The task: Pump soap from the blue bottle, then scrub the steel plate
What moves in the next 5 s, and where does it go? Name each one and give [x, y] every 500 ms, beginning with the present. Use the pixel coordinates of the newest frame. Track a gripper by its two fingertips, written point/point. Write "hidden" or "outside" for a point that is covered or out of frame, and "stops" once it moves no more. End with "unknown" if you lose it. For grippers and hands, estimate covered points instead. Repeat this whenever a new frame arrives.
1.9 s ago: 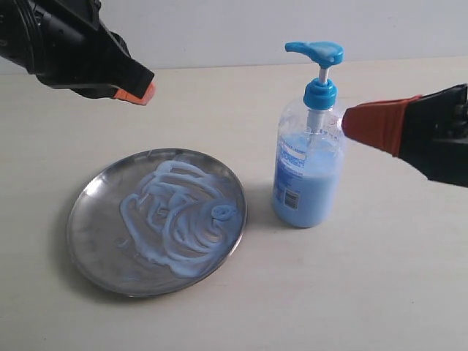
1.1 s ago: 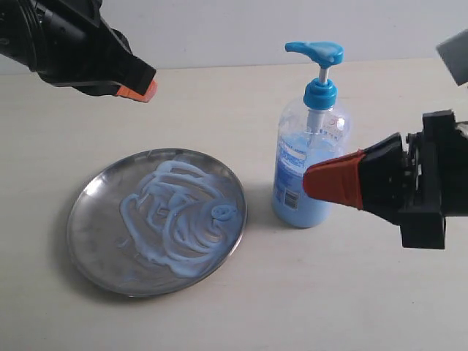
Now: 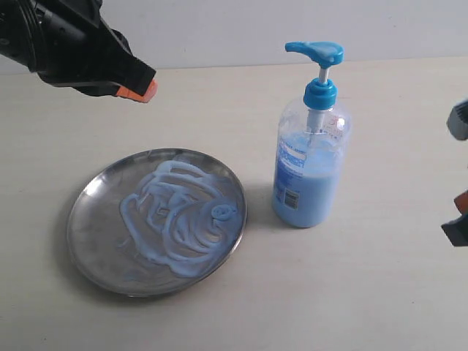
robot's left gripper: [149, 84]/[149, 85] [157, 100]/[158, 101] [199, 144]/[199, 144] [215, 180]/[215, 180] [230, 210]/[231, 210] [234, 220]/[234, 220] [237, 208]/[238, 208] [230, 205]/[231, 205] [216, 220]/[216, 221] [229, 230]/[229, 230] [235, 196]/[236, 196]
robot's right gripper: [465, 204]/outside outside outside outside stops

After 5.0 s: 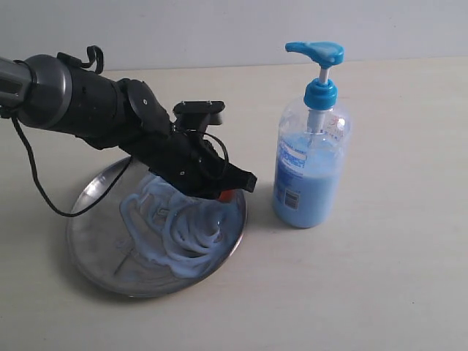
robot's left gripper: [235, 196]/[236, 196] [221, 204]/[222, 204] [226, 223]/[226, 223] [231, 210]/[231, 210] [216, 203]/[216, 203] [220, 234]/[220, 234] [237, 205]/[237, 205] [235, 206]/[235, 207] [217, 209]/[217, 209] [228, 231]/[229, 232] [236, 209]/[237, 209]

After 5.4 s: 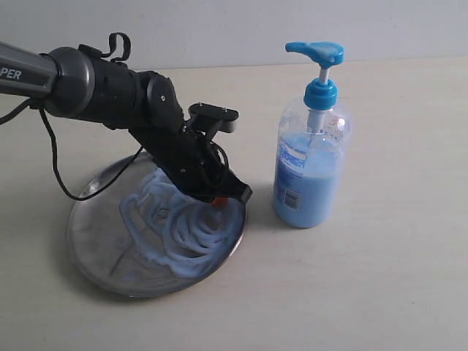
robot's left gripper: [226, 206]/[227, 206] [225, 224]/[226, 224] [239, 206]/[240, 206] [223, 198]/[223, 198] [208, 217]/[208, 217] [220, 223]/[221, 223] [226, 203]/[226, 204] [206, 199]/[206, 199] [187, 221]/[188, 222] [208, 252]/[208, 253] [228, 226]/[228, 226]

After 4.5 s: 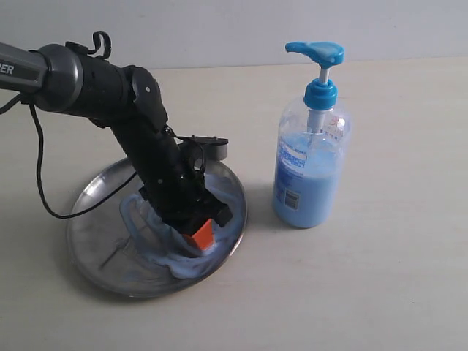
robot's left gripper: [210, 252]/[210, 253] [228, 223]/[229, 223] [220, 207]/[221, 207] [206, 211]/[206, 211] [199, 237]/[199, 237] [223, 235]/[223, 236] [228, 204]/[228, 204] [211, 198]/[212, 199] [200, 217]/[200, 217] [204, 241]/[204, 242] [213, 240]/[214, 241]

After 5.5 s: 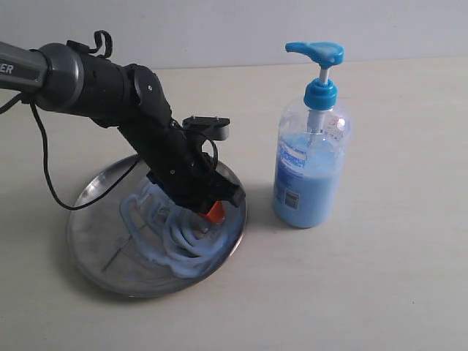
robot's left gripper: [221, 223]/[222, 223] [224, 204]/[225, 205] [224, 202]/[224, 202] [221, 198]/[221, 198] [209, 200]/[210, 200] [206, 209]/[206, 209] [206, 219]/[206, 219] [223, 228]/[224, 228] [231, 206]/[231, 206] [216, 189]/[216, 189] [207, 206]/[207, 207]

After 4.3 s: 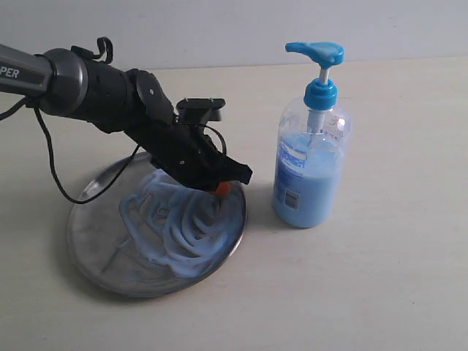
robot's left gripper: [229, 193]/[230, 193] [209, 201]/[209, 202] [205, 215]/[206, 215] [223, 227]/[224, 227] [228, 195]/[229, 195] [210, 200]/[211, 200] [205, 217]/[205, 217] [223, 225]/[224, 225] [227, 199]/[228, 199] [210, 208]/[210, 209] [226, 214]/[226, 214]

